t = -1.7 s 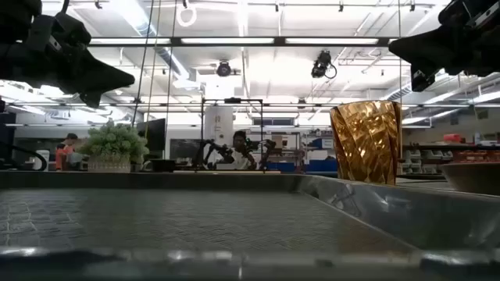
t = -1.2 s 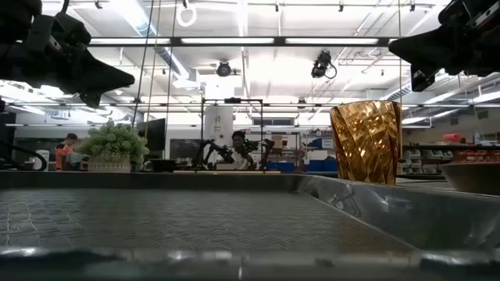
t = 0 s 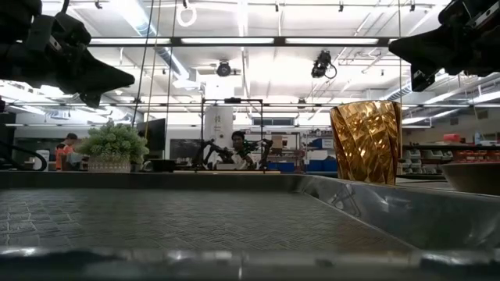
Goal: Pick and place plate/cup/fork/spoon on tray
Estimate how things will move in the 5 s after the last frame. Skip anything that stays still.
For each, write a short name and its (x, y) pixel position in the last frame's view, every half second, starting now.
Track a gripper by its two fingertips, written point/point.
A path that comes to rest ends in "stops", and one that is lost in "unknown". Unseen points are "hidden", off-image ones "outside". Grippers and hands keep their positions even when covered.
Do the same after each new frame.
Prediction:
left gripper: (134, 78)/(133, 81) (134, 78)/(133, 81) (136, 63)/(135, 67) (135, 31)/(134, 35) (169, 15)/(167, 19) (234, 31)/(232, 33) (285, 62)/(287, 62) (325, 95)/(330, 92) (341, 94)/(348, 86) (337, 109)/(346, 101) (339, 113)/(349, 106)

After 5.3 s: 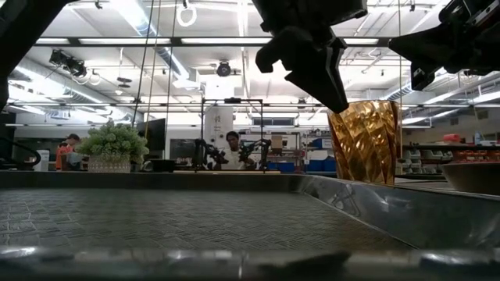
amber textured cup: (364, 143) (358, 138) (337, 125) (299, 127) (267, 124) (239, 117) (212, 111) (226, 115) (251, 121) (265, 129) (265, 140)
left gripper: (340, 112)/(347, 107) (337, 106)/(344, 102) (320, 88)/(327, 84) (287, 82)/(294, 79) (257, 78)/(263, 75) (227, 73)/(233, 71) (198, 69)/(204, 66) (211, 72)/(217, 69) (234, 78)/(240, 74) (248, 87)/(254, 83) (246, 102)/(253, 98)

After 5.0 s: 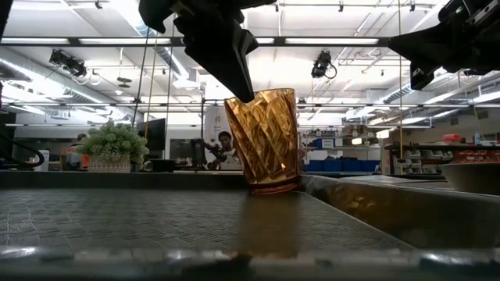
amber textured cup: (265, 140) (271, 141) (277, 141) stops
dark deep plate: (478, 177) (478, 177) (478, 177) (478, 177) (478, 177) (478, 177) (478, 177) (478, 177) (478, 177) (483, 179) (466, 180)
left gripper: (246, 102)/(253, 98) (251, 100)/(260, 96) (256, 98)/(266, 93) (282, 58)/(287, 53) (345, 68)/(352, 62) (400, 79)/(406, 66) outside outside (498, 104)/(498, 94) (498, 190)/(498, 172) (496, 191)/(498, 172)

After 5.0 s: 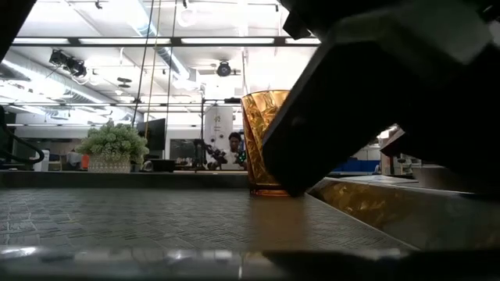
dark deep plate: (466, 180) (448, 99) (404, 48) (316, 62) (238, 76) (203, 84) (187, 121) (170, 158) (160, 180) stops
left gripper: (496, 191)/(498, 172) outside outside outside outside outside outside outside (151, 65)/(165, 63) (164, 103)/(173, 102) (170, 141)/(181, 140)

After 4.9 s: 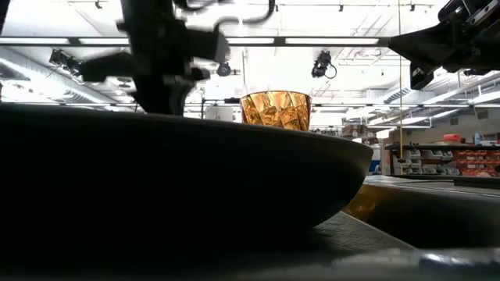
fork with red-brown handle: hidden hidden hidden hidden hidden hidden hidden hidden (235, 95) (242, 56) hidden
left gripper: (165, 138)/(176, 137) (190, 155)/(203, 153) (191, 162)/(205, 161) (196, 168)/(208, 166) (198, 172)/(206, 171) (199, 170)/(203, 170) (203, 159)/(208, 159) (208, 142)/(212, 141) (215, 98)/(219, 97) (216, 64)/(221, 62) outside

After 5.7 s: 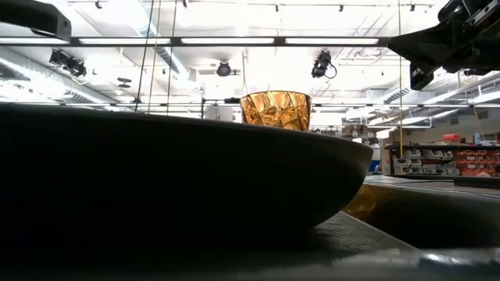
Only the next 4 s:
left gripper: outside outside (4, 183)/(12, 181) (1, 183)/(16, 180) (4, 156)/(37, 150) (32, 126)/(76, 119) (154, 109)/(172, 106) (203, 130)/(216, 127) (228, 155)/(241, 151)

